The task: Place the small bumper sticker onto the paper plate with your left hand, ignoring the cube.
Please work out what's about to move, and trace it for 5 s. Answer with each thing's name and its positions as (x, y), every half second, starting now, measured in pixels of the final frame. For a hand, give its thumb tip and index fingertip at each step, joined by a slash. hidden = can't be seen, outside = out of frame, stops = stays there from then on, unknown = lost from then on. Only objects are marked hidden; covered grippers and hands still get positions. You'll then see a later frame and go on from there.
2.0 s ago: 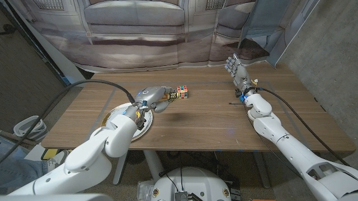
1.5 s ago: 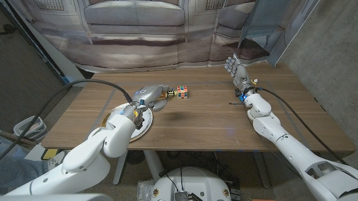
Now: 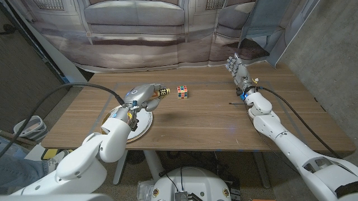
yellow bumper sticker: (159, 94) (155, 95) (151, 95) (146, 95) (140, 96) (135, 96) (129, 97) (125, 97) (121, 99) (120, 102) (119, 104)
left hand: (160, 99)/(163, 87) (156, 99)/(159, 88) (152, 100)/(155, 88) (147, 100)/(150, 88) (142, 100)/(144, 88) (136, 100)/(139, 89) (131, 101)/(133, 89) (126, 101)/(128, 89) (123, 102)/(124, 91) (121, 105)/(122, 94) (121, 107)/(120, 96)
right hand: (235, 53)/(230, 57) (235, 54)/(229, 58) (235, 55)/(229, 58) (234, 55)/(229, 58) (233, 55)/(227, 59) (232, 55)/(227, 59) (231, 55)/(226, 59) (230, 55)/(225, 59) (229, 54)/(224, 58) stops

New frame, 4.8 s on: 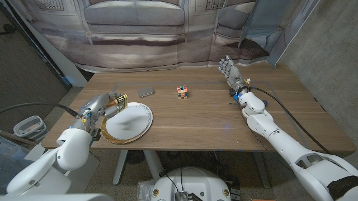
yellow bumper sticker: (119, 103) (119, 105) (120, 107) (121, 108) (122, 109) (123, 109) (124, 110) (126, 111) (129, 113) (133, 113) (136, 114)

